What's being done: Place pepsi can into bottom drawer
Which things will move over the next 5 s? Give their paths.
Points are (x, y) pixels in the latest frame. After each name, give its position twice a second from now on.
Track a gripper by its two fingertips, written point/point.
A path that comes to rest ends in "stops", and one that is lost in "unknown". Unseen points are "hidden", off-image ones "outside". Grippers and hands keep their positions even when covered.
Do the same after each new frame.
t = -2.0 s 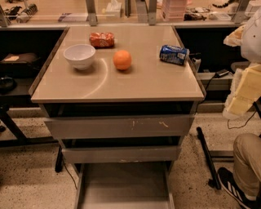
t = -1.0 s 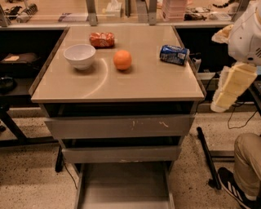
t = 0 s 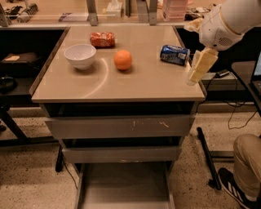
white gripper with yellow fingers: (190, 83)/(185, 27) (187, 76)/(183, 24) (184, 73)/(183, 22) (179, 65)/(183, 20) (174, 62)/(181, 20) (171, 62)/(179, 23) (170, 64)/(177, 28) (171, 67)/(177, 33) (171, 69)/(177, 38) (171, 71)/(176, 43) (170, 67)/(174, 50)

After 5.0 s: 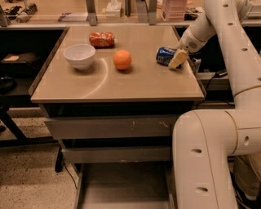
blue pepsi can: (170, 58) (170, 58) (170, 58) (171, 59) (176, 58) (185, 51) (204, 41) (213, 57) (221, 98) (213, 134) (205, 169)
white gripper with yellow fingers: (170, 67)/(174, 50) (171, 66)/(173, 50) (171, 66)/(173, 50) (173, 67)/(175, 50) (178, 67)/(178, 49) (187, 61)/(189, 40) (205, 54)/(209, 28) (212, 72)/(218, 45) (220, 114)/(225, 87) (212, 149)/(215, 123) (204, 185)/(206, 158)

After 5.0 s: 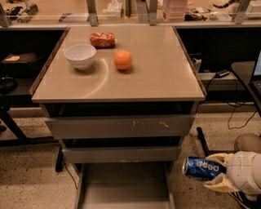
blue pepsi can: (205, 169) (197, 169) (173, 169) (161, 168) (159, 167) (156, 169) (148, 177) (144, 181) (143, 183) stops
white gripper with yellow fingers: (204, 185)/(206, 158) (196, 184)/(198, 158) (173, 183)/(176, 159) (160, 179)/(164, 158) (157, 177)/(162, 158) (153, 180)/(159, 162) (146, 187)/(152, 170) (142, 191)/(149, 175) (141, 192)/(148, 177) stops

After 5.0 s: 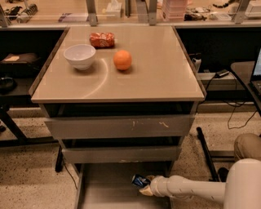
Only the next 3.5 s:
blue pepsi can: (142, 182) (140, 181) (136, 182) (133, 184) (133, 184) (133, 183) stops
white gripper with yellow fingers: (139, 191)/(146, 177) (137, 189)/(144, 176) (134, 190)/(140, 177) (132, 192)/(137, 178) (132, 192)/(137, 178) (132, 191)/(137, 177) (132, 191)/(137, 177) (133, 203)/(142, 170)

